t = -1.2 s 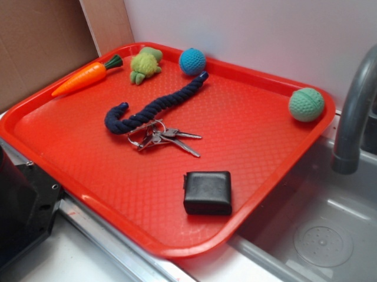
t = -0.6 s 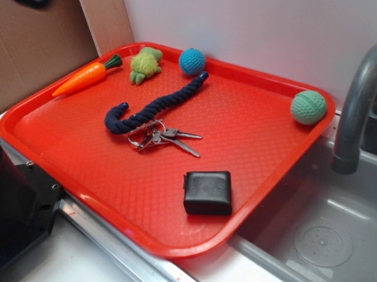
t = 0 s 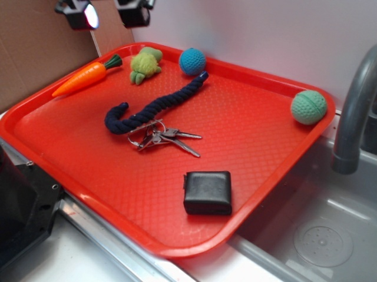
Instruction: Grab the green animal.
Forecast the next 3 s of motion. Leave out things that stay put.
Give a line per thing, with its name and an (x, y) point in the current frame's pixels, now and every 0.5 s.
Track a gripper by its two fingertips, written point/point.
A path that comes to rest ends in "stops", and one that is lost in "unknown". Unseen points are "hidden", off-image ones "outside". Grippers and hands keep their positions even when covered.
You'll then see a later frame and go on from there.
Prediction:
green plush turtle: (145, 65) (145, 65) (144, 64) (133, 67) (90, 19) hidden hidden
robot's right gripper: (93, 31)/(134, 28) (121, 61)/(156, 63) (128, 69)/(159, 72) (132, 73)/(154, 74) (95, 25)/(118, 25) outside outside

